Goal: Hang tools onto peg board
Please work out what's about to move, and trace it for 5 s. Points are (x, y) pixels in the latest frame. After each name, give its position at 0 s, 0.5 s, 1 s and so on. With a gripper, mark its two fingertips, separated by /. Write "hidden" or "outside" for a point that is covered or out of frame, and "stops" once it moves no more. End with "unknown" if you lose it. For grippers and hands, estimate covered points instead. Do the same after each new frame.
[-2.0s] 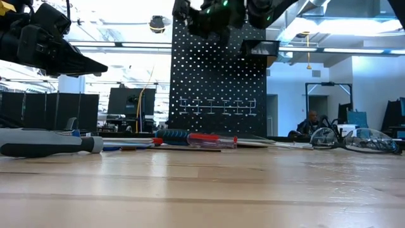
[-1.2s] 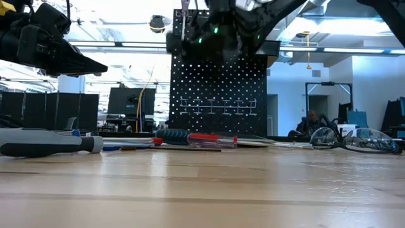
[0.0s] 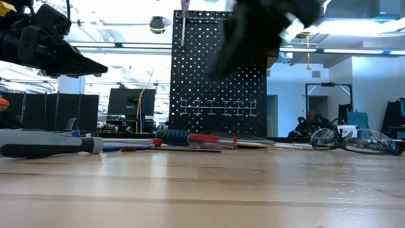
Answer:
blue and clear screwdriver: (71, 136) (71, 136) (71, 136) (71, 136) (71, 136) (72, 135) (102, 113) (151, 78) (210, 15) hidden hidden
gray and black screwdriver: (89, 145) (89, 145) (89, 145) (89, 145) (89, 145) (89, 144) (96, 144) (106, 144) stops
robot's left gripper: (105, 75)/(105, 75) (105, 75)/(105, 75) (105, 75)/(105, 75) (105, 75)/(105, 75) (105, 75)/(105, 75) (105, 75)/(105, 75) (104, 74)/(104, 74) (105, 66)/(105, 66) (142, 14)/(141, 13) outside outside
robot's right gripper: (222, 79)/(214, 78) (227, 128)/(224, 127) (175, 65)/(176, 70) (144, 105)/(142, 105) (120, 131)/(117, 130) (126, 143)/(125, 142) (139, 109)/(139, 109) (193, 116)/(193, 117) outside outside outside

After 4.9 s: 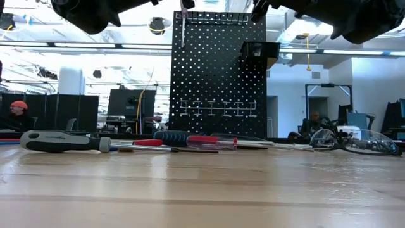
blue and clear screwdriver: hidden hidden (207, 2) (199, 3) (197, 10) (198, 11) (196, 11) (191, 14) (191, 15) stops
robot's left gripper: outside outside outside (197, 8)/(197, 8) (197, 22)/(197, 22) (201, 15)/(201, 15) (194, 14)/(194, 14) (190, 24)/(190, 24) (189, 24)/(190, 24) (189, 31)/(190, 31) (187, 32)/(194, 29)
robot's right gripper: outside outside outside/(229, 8) outside/(236, 2) outside stops

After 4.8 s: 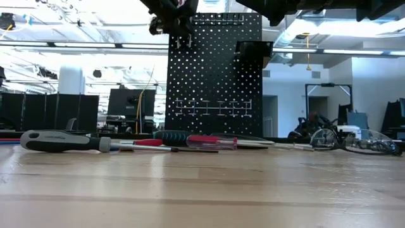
red and clear screwdriver: (242, 143) (242, 143) (242, 143) (242, 143) (242, 143) (242, 143) (242, 143) (241, 143) (239, 143) (236, 144) (233, 144)
small red screwdriver: (140, 142) (140, 142) (140, 142) (140, 142) (140, 142) (140, 142) (140, 142) (140, 142) (138, 142) (135, 141) (132, 141)
robot's left gripper: (186, 35)/(193, 33) (185, 21)/(192, 18) (178, 21)/(184, 20) (149, 53)/(155, 53) (142, 100)/(145, 100) (146, 106)/(149, 106) stops
robot's right gripper: outside outside outside/(237, 7) (242, 13)/(239, 21) (260, 69)/(254, 74) (265, 137)/(260, 135) (269, 148)/(267, 146) (261, 144)/(261, 144) (261, 142)/(261, 142) (250, 110)/(250, 110) (255, 102)/(255, 102)

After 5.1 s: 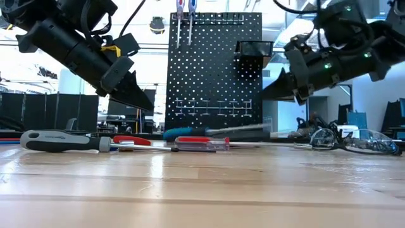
teal and black screwdriver: (213, 132) (219, 138) (219, 138) (217, 138) (214, 138) (209, 126) (208, 73) (218, 10) (231, 5) (246, 1) (249, 1)
robot's left gripper: (149, 105)/(153, 105) (154, 98)/(158, 98) (154, 98)/(158, 98) (154, 99)/(157, 99) (154, 98)/(158, 98) (154, 99)/(157, 99) (159, 90)/(162, 89) (191, 25)/(195, 17) outside outside outside
robot's right gripper: (256, 97)/(256, 97) (254, 108)/(255, 109) (252, 127)/(256, 128) (243, 149)/(247, 147) (244, 152)/(244, 152) (229, 137)/(229, 137) (215, 81)/(215, 82) (218, 10)/(218, 11) outside outside outside

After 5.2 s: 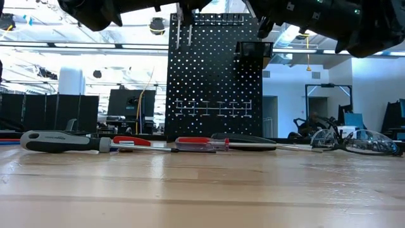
teal and black screwdriver: (244, 1) (246, 1) (243, 1) (219, 7) (214, 15) (219, 16) (220, 14) (223, 12) (226, 3) stops
robot's left gripper: outside outside outside (216, 5)/(216, 5) (217, 23)/(217, 23) (222, 23)/(222, 23) (222, 23)/(222, 23) (218, 30)/(220, 28) (219, 18)/(222, 14) (220, 24)/(223, 19) (232, 31)/(234, 29)

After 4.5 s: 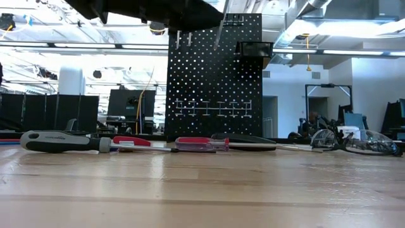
teal and black screwdriver: (226, 4) (226, 3) (226, 3) (227, 4) (218, 4) (207, 4) (199, 5) (200, 11) (200, 15) (200, 19) (201, 22)
robot's left gripper: (220, 24)/(223, 19) (232, 31)/(234, 29) (229, 23)/(230, 23) (230, 27)/(230, 26) (224, 28)/(224, 28) (208, 18)/(208, 18) (200, 22)/(200, 22) (201, 30)/(201, 30) (203, 40)/(203, 40) (201, 47)/(203, 46) (200, 53)/(207, 51)
robot's right gripper: outside outside outside outside outside (291, 3)/(279, 26) (281, 9)/(271, 31) (281, 7)/(271, 30) (281, 8)/(271, 31) (282, 8)/(271, 31) (283, 13)/(272, 34)

